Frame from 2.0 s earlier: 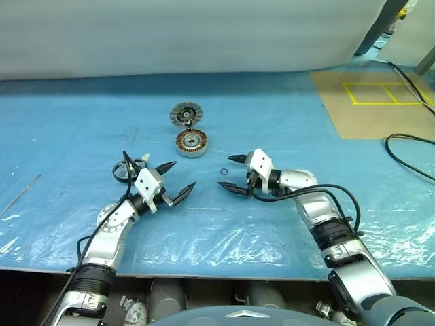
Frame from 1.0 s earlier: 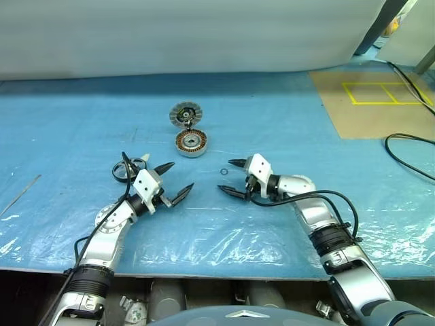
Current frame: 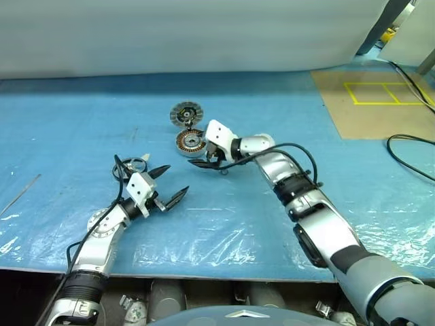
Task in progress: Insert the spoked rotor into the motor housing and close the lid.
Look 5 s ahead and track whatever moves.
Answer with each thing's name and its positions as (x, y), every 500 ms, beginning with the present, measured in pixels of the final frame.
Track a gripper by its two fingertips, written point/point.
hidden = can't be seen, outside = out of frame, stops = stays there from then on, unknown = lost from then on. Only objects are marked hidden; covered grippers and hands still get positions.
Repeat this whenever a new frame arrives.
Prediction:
motor housing with copper coils: (192, 143) (192, 143) (191, 144) (191, 144) (192, 145) (189, 157) (187, 169) (186, 179) stops
round metal motor lid: (186, 115) (185, 113) (185, 115) (185, 116) (185, 118) (180, 130) (175, 142) (171, 151) (170, 153) stops
left gripper: (171, 165)/(190, 185) (167, 170)/(188, 190) (167, 169)/(188, 188) (167, 168)/(189, 187) (167, 166)/(190, 185) (166, 170)/(187, 189) (164, 174)/(185, 194) (164, 176)/(184, 196) (165, 178)/(185, 199) stops
right gripper: (196, 135)/(188, 161) (192, 139)/(189, 163) (192, 140)/(189, 163) (191, 142)/(188, 162) (191, 145)/(189, 160) (190, 157)/(189, 173) (189, 168)/(189, 186) (188, 175)/(187, 202) (212, 160)/(205, 185) (232, 154)/(221, 175) (228, 159)/(220, 175)

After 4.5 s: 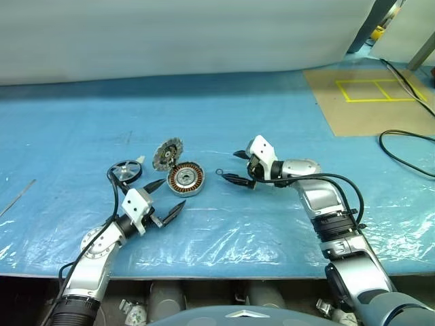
small metal washer: (220, 172) (220, 172) (221, 172) (221, 173) (208, 165) (190, 172) (188, 176) stops
right gripper: (232, 154)/(221, 175) (228, 159)/(220, 175) (224, 164)/(219, 175) (221, 168)/(218, 175) (208, 161)/(205, 169) (189, 167)/(187, 174) (187, 171)/(185, 178) (186, 171)/(184, 177) (186, 169)/(184, 179) (186, 161)/(181, 184) (183, 164)/(181, 170)

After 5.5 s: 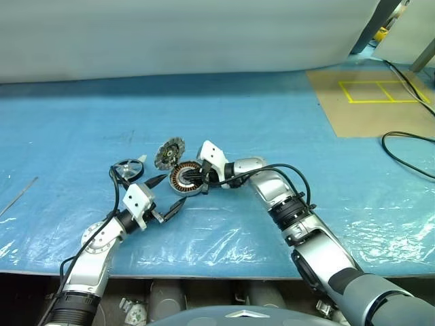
left gripper: (167, 175)/(187, 196) (167, 175)/(187, 197) (167, 175)/(188, 197) (167, 174)/(188, 195) (160, 173)/(181, 194) (136, 166)/(156, 185) (119, 140)/(132, 159) (125, 145)/(130, 160) (128, 155)/(132, 167) (130, 161)/(133, 171) (131, 165)/(134, 171)
right gripper: (184, 173)/(182, 177) (185, 173)/(183, 177) (186, 175)/(185, 178) (186, 172)/(185, 175) (188, 169)/(187, 173) (192, 170)/(190, 173) (197, 168)/(197, 171) (199, 168)/(198, 171) (201, 168)/(201, 171) (203, 167)/(203, 170) (205, 164)/(204, 167)

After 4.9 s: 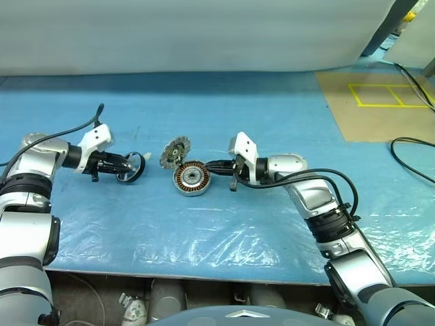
round metal motor lid: (175, 152) (177, 152) (175, 152) (174, 152) (175, 151) (176, 150) (177, 148) (178, 148) (178, 150) (180, 151) (184, 151)
spoked rotor: (130, 168) (138, 177) (172, 182) (186, 175) (189, 174) (191, 174) (192, 175) (192, 175) (192, 175) (193, 176) (196, 177)
left gripper: (130, 163)/(133, 168) (135, 171)/(138, 180) (166, 176)/(170, 186) (182, 170)/(185, 179) (181, 167)/(188, 179) (179, 164)/(189, 179) (178, 160)/(191, 178) (189, 162)/(193, 168) (194, 167)/(195, 170) stops
right gripper: (204, 164)/(203, 167) (210, 162)/(209, 165) (219, 164)/(218, 167) (221, 167)/(220, 169) (222, 168)/(221, 171) (222, 168)/(221, 171) (221, 168)/(221, 171) (220, 167)/(219, 170) (218, 164)/(218, 167) stops

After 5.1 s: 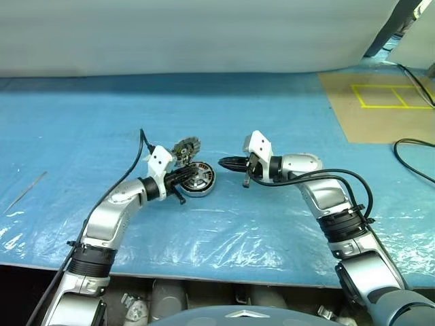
round metal motor lid: (185, 151) (180, 152) (179, 152) (178, 152) (180, 152) (184, 152) (198, 178) (196, 175) stops
left gripper: (197, 167)/(198, 170) (194, 176)/(195, 179) (188, 182)/(189, 184) (172, 182)/(174, 184) (170, 156)/(172, 159) (184, 137)/(186, 140) (203, 182)/(204, 185) (196, 153)/(198, 156) (177, 179)/(178, 182) (171, 180)/(173, 183) (166, 182)/(167, 184)
right gripper: (219, 161)/(218, 164) (219, 161)/(218, 164) (218, 162)/(217, 165) (218, 163)/(217, 166) (219, 172)/(218, 175) (220, 183)/(219, 185) (222, 179)/(222, 182) (212, 170)/(211, 173) (198, 157)/(194, 168) (194, 159)/(189, 174) (190, 160)/(184, 180)

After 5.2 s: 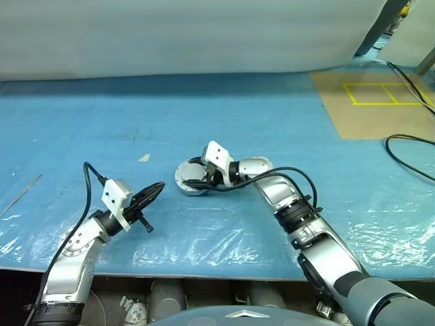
motor housing with copper coils: (193, 179) (192, 179) (191, 179) (192, 179) (194, 179) (195, 179) (195, 180) (193, 180) (190, 175) (190, 165) (199, 136)
round metal motor lid: (193, 175) (192, 176) (191, 176) (192, 177) (194, 177) (195, 177) (195, 177) (193, 176) (190, 171) (190, 162) (199, 133)
left gripper: (164, 182)/(165, 185) (168, 180)/(169, 183) (172, 177)/(174, 180) (177, 176)/(179, 179) (180, 175)/(181, 178) (181, 175)/(182, 177) (181, 174)/(182, 177) (179, 173)/(180, 175) (169, 166)/(170, 168) (154, 150)/(155, 153) (160, 152)/(162, 155)
right gripper: (188, 161)/(182, 182) (188, 162)/(182, 182) (187, 162)/(180, 183) (188, 161)/(180, 183) (190, 159)/(181, 182) (201, 159)/(189, 175) (208, 171)/(196, 174) (203, 179)/(196, 173) (202, 175)/(199, 166) (203, 167)/(200, 158) (211, 141)/(211, 134)

